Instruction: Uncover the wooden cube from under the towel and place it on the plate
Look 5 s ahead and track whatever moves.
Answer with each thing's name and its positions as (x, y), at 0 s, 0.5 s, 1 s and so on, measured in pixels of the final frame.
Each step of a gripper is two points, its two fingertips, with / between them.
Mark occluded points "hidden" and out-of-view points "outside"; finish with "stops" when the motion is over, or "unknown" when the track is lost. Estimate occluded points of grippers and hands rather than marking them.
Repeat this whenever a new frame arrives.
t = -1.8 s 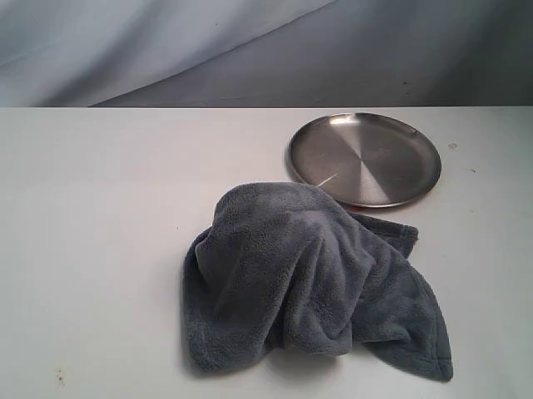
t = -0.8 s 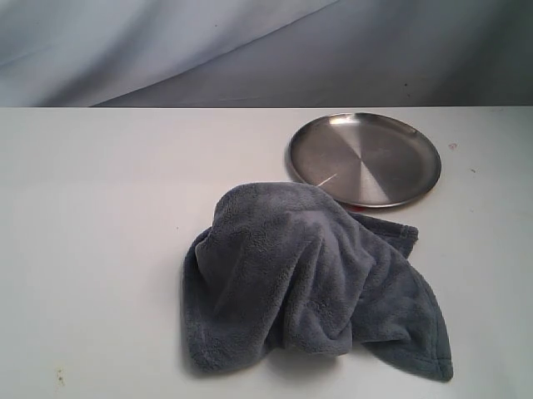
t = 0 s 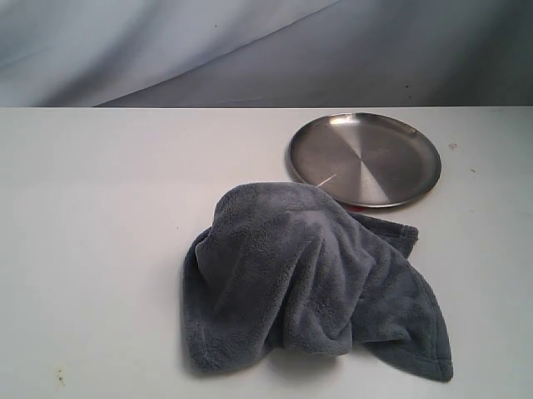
robot's right gripper: outside outside (480, 132)/(480, 132) (407, 149)/(407, 149) (327, 143)/(327, 143) (262, 145)/(262, 145) (183, 224)/(183, 224) (289, 263)/(289, 263) (356, 186)/(356, 186) (267, 151)/(267, 151) (163, 237)/(163, 237)

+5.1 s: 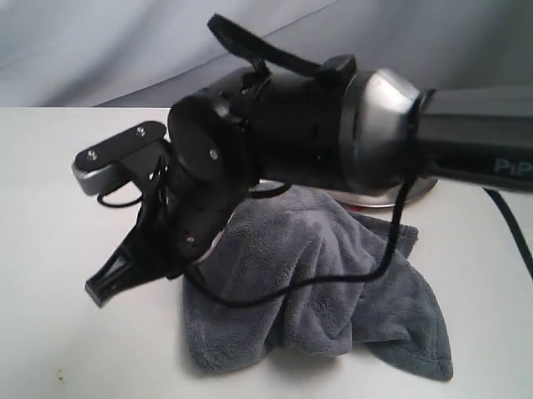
robot's right gripper: (156, 267)/(156, 267) (252, 316)/(252, 316) (357, 246)/(357, 246) (365, 177)/(365, 177) (247, 170)/(247, 170) (168, 258)/(168, 258) (227, 309)/(227, 309) (330, 250)/(330, 250) (338, 178)/(338, 178) (299, 188)/(299, 188) (250, 200)/(295, 178)

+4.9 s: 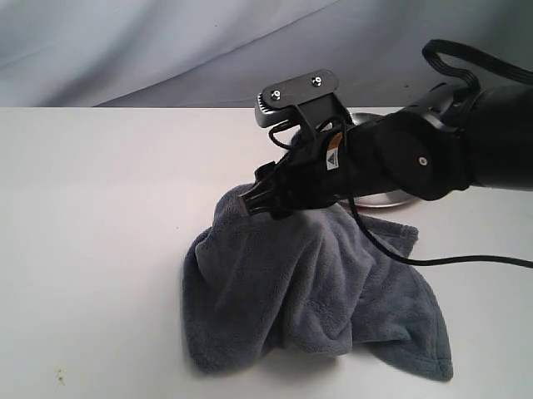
grey towel: (310, 281) (310, 283) (306, 271) (293, 241) (254, 173) (245, 178) (251, 202) (252, 212) (252, 216) stops
robot's right gripper: (256, 196)/(292, 181) (246, 225)/(294, 195) (273, 229)/(285, 220) (260, 153)/(266, 150) (239, 64)/(245, 60) (231, 78)/(238, 75) (224, 137)/(229, 134) (204, 155)/(249, 134) (219, 203)/(263, 171) (275, 227)/(314, 196) (282, 227)/(303, 210)

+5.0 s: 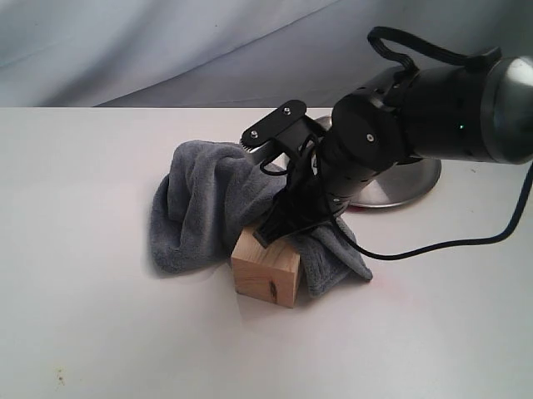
grey towel: (252, 216) (252, 216) (252, 215) (238, 189) stops
wooden cube: (270, 260) (270, 260) (268, 260) (269, 260) (270, 260) (270, 260) (270, 260) (270, 260) (270, 260) (280, 255) (281, 254)
robot's right gripper: (282, 227)/(303, 210) (270, 231)/(309, 200) (283, 227)/(294, 218) (255, 150)/(259, 147) (228, 153)/(232, 150) (207, 162)/(249, 130) (258, 199)/(300, 159) (238, 245)/(269, 195) (241, 277)/(275, 217) (244, 273)/(276, 212) (255, 263)/(281, 198)

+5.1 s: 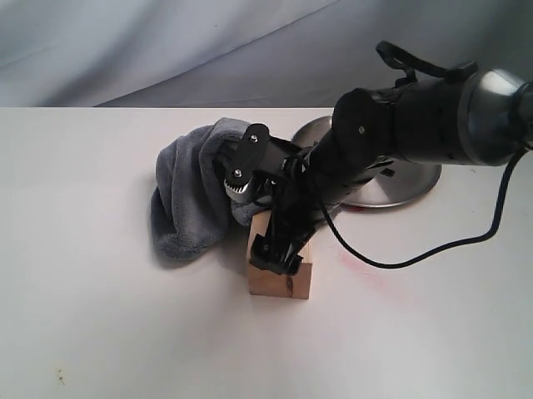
wooden cube: (281, 254) (271, 266) (262, 267) (254, 268) (284, 225) (324, 172) (358, 115) (358, 127) (366, 146) (367, 149) (366, 150)
robot's right gripper: (256, 264)/(281, 199) (249, 295)/(276, 231) (240, 309)/(261, 252) (245, 311)/(266, 251) (264, 260)/(290, 200) (302, 193)/(346, 148) (346, 109)/(401, 87) (329, 124)/(377, 108) (344, 142)/(392, 134) (345, 149)/(392, 140) (343, 146)/(391, 137)

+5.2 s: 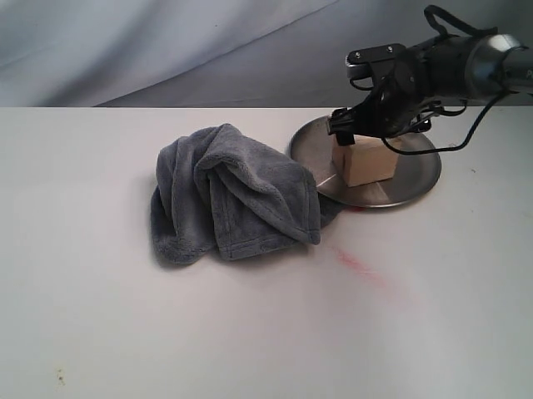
robot's right gripper: (339, 142)/(391, 133) (340, 123)/(401, 109) (333, 110)/(356, 99) (365, 45)/(371, 41) (453, 11)/(461, 6) outside outside stops

